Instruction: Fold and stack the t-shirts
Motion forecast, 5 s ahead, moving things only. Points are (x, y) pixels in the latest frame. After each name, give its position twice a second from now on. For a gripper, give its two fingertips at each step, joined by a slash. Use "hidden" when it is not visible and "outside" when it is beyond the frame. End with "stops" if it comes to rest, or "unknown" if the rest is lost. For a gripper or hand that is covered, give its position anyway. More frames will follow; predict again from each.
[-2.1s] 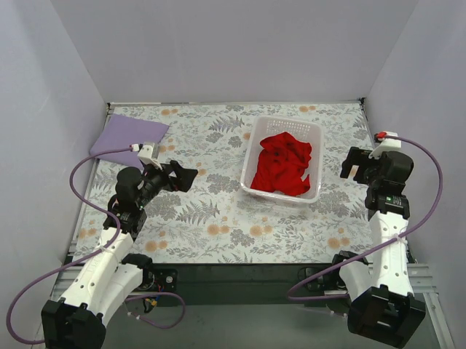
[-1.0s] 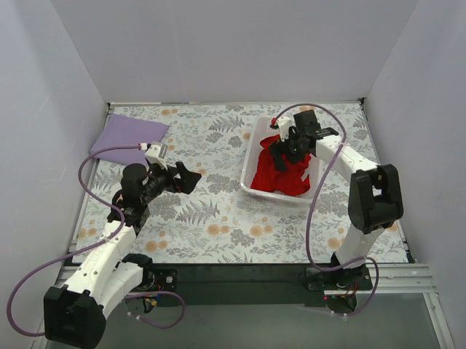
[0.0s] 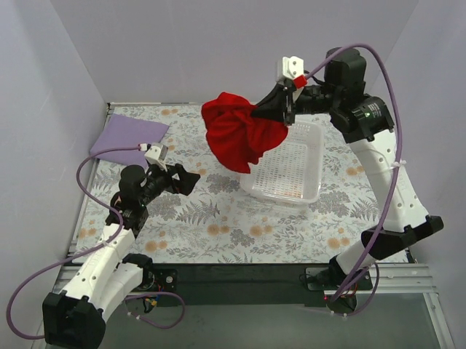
red t-shirt: (240, 132) (214, 176) (217, 187) stops
white plastic basket: (282, 159) (282, 159) (282, 159) (282, 159) (286, 158) (307, 154) (324, 144) (340, 134) (349, 129) stops
robot's left gripper: (180, 168)/(200, 175) (156, 161)/(181, 164) (159, 162)/(184, 167) (166, 164)/(189, 170) (168, 166)/(191, 172) (170, 166)/(193, 173) (172, 166)/(194, 174) (174, 167)/(196, 175) (185, 174)/(205, 182) (191, 183)/(208, 186) (205, 194)/(206, 194)
robot's right gripper: (248, 110)/(248, 110) (217, 148)/(217, 148) (233, 175)/(239, 154) (264, 155)/(281, 147) (240, 152)/(259, 145) (273, 152)/(277, 151) (303, 135)/(305, 134) (312, 132)/(320, 128) (280, 126)/(298, 107) (276, 211)/(279, 189) (282, 207)/(285, 185)

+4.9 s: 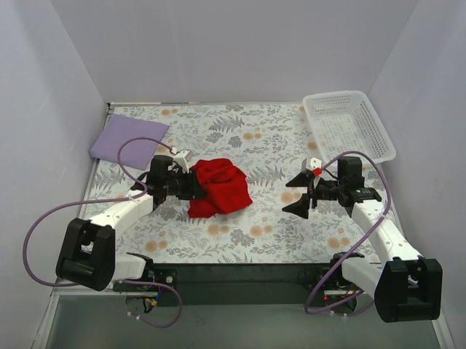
red t-shirt: (218, 188) (214, 189) (208, 190) (205, 192) (201, 195) (199, 196) (203, 192) (230, 171) (255, 160) (265, 165) (258, 178)
robot's left gripper: (203, 194)/(207, 194) (206, 183)/(207, 183) (200, 162)/(202, 163) (196, 163)/(197, 164) (193, 163)/(194, 164) (190, 161)/(191, 162) (189, 161)/(191, 162) (188, 159)/(190, 160) (186, 159)/(187, 160) (172, 169)/(173, 170) (183, 171)/(184, 171)
robot's right gripper: (281, 207)/(285, 185) (282, 207)/(286, 185) (278, 211)/(280, 189) (257, 221)/(252, 201) (249, 220)/(244, 202) (236, 214)/(233, 199) (222, 210)/(222, 210) (279, 126)/(279, 126) (308, 95)/(308, 95) (344, 94)/(344, 94) (314, 109)/(314, 109)

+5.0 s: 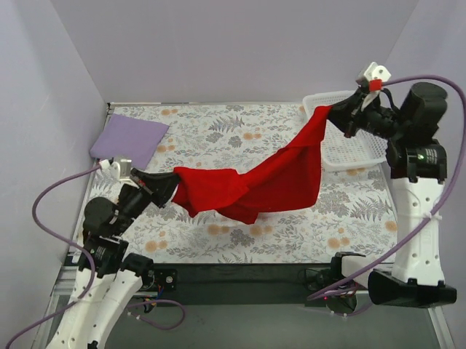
red t-shirt: (259, 178) (237, 177) (236, 176) (236, 176) (236, 176) (236, 176) (238, 193) (245, 206) (246, 208) (246, 208) (249, 193)
robot's left gripper: (181, 171)/(182, 172) (169, 172)/(175, 165) (153, 155)/(169, 146) (161, 174)/(179, 171) (161, 175)/(178, 172) (161, 175)/(178, 172) (166, 177)/(183, 175) (203, 197)/(216, 199) (208, 203)/(225, 209) (210, 205)/(211, 206) (187, 180)/(188, 180)
robot's right gripper: (319, 108)/(319, 108) (269, 123)/(276, 120) (271, 168)/(277, 146) (265, 224)/(260, 201) (242, 222)/(238, 210) (243, 215)/(243, 215) (263, 209)/(263, 209) (279, 231)/(279, 231) (278, 230)/(278, 230) (279, 231)/(279, 231) (286, 198)/(286, 198)

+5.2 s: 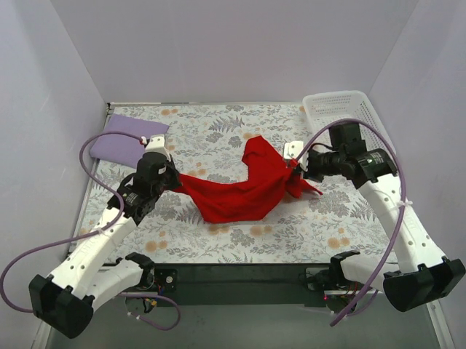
red t-shirt: (250, 186) (244, 182) (240, 185) (236, 188) stops
robot's left gripper: (178, 172)/(179, 172) (172, 166)/(173, 166) (209, 190)/(210, 190) (203, 209)/(203, 208) (175, 201)/(187, 187) (179, 179)/(199, 176) (193, 180)/(213, 178) (194, 178)/(214, 173) (194, 171)/(214, 164) (201, 157)/(216, 151) (205, 153)/(206, 153)
robot's right gripper: (292, 171)/(292, 171) (313, 130)/(313, 130) (316, 71)/(316, 71) (213, 106)/(214, 104) (251, 134)/(263, 114) (281, 204)/(286, 182) (291, 212)/(298, 192) stops

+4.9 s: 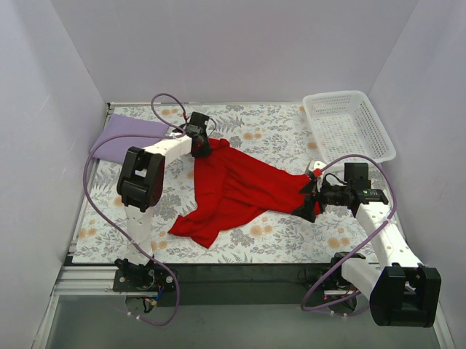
red t-shirt: (237, 190) (237, 191) (236, 192) (236, 193) (236, 193) (236, 192) (234, 191) (233, 191) (231, 193) stops
robot's left gripper: (204, 155)/(207, 154) (188, 153)/(190, 153) (175, 182)/(179, 180) (168, 166)/(181, 160) (171, 163)/(179, 159) (179, 158)/(180, 157) (173, 148)/(174, 148) (168, 151)/(169, 150) (153, 159)/(154, 158) (148, 167)/(149, 166) (148, 168)/(149, 167)
robot's right gripper: (291, 211)/(299, 192) (291, 211)/(299, 192) (291, 211)/(299, 192) (291, 211)/(299, 192) (292, 210)/(301, 192) (293, 210)/(302, 193) (309, 191)/(321, 179) (316, 188)/(323, 183) (299, 195)/(306, 185) (290, 185)/(297, 175) (278, 200)/(278, 200)

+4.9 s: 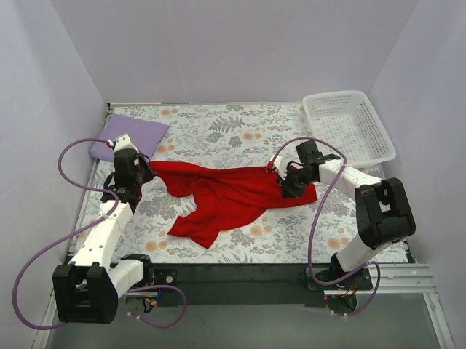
red t-shirt: (229, 196) (229, 196) (227, 196) (227, 197) (227, 197) (227, 197) (233, 192) (230, 179) (229, 138) (227, 144) (227, 185)
robot's left gripper: (148, 168)/(149, 167) (148, 168)/(149, 167) (148, 168)/(149, 167) (148, 168)/(149, 167) (148, 168)/(150, 167) (149, 167)/(150, 167) (149, 166)/(150, 166) (141, 144)/(142, 143) (112, 97)/(113, 96) (15, 90)/(17, 90) (120, 105)/(122, 104)
robot's right gripper: (282, 197)/(282, 197) (290, 184)/(297, 172) (283, 193)/(283, 193) (288, 185)/(292, 176) (289, 182)/(295, 174) (288, 186)/(291, 181) (296, 160)/(296, 160) (306, 139)/(306, 139) (344, 66)/(344, 66) (436, 50)/(436, 50) (310, 101)/(310, 101)

